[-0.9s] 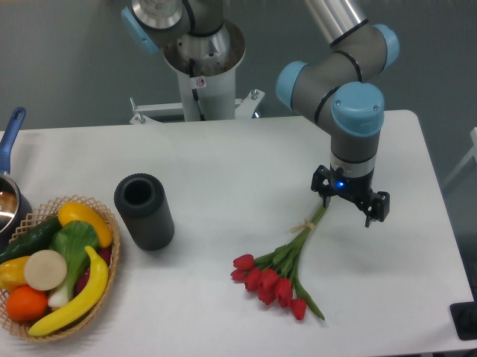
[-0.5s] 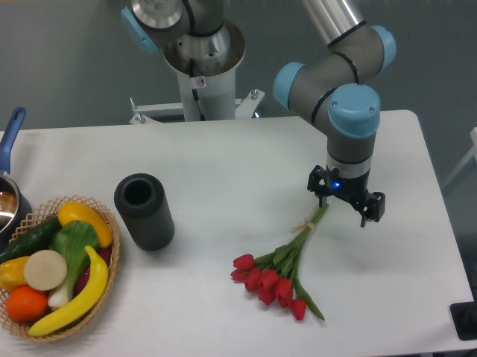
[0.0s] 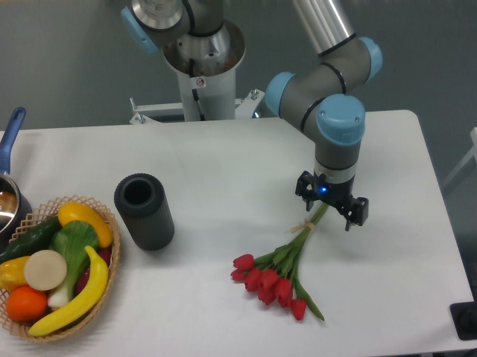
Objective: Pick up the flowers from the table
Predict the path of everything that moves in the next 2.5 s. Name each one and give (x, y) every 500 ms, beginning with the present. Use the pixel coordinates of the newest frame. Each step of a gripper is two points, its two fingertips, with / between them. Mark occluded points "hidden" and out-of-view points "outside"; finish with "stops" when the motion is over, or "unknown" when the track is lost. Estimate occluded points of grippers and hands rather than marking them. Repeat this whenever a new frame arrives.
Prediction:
bunch of red tulips: (282, 267) (282, 267) (290, 269) (299, 272) (309, 273) (324, 270)
gripper: (349, 226)/(313, 209) (324, 237)/(291, 218) (307, 241)/(292, 232) (303, 244)/(303, 244) (333, 237)/(333, 237) (349, 234)/(349, 234)

